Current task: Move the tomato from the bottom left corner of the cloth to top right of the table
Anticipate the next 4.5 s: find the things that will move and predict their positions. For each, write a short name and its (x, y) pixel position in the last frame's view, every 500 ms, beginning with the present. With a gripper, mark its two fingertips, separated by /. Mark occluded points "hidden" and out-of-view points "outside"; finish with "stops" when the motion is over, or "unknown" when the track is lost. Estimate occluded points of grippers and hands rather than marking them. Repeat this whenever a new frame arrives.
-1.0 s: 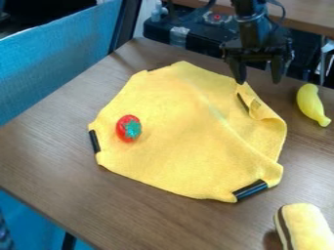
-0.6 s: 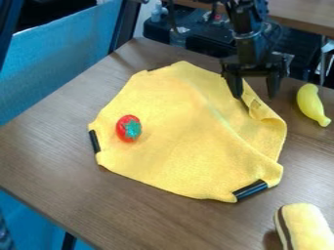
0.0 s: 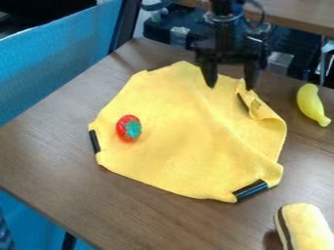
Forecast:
red toy tomato: (129, 128) (129, 128) (129, 128) (129, 128) (129, 128) (132, 126) (142, 123) (174, 117) (228, 105) hidden
black robot gripper: (211, 87)/(249, 89) (170, 112)/(209, 114) (133, 126)/(172, 118) (127, 129)/(164, 117) (122, 133)/(155, 115) (121, 137)/(154, 118) (132, 136)/(158, 121) (162, 128)/(190, 118) (241, 128)/(265, 123) (314, 159)/(323, 156)

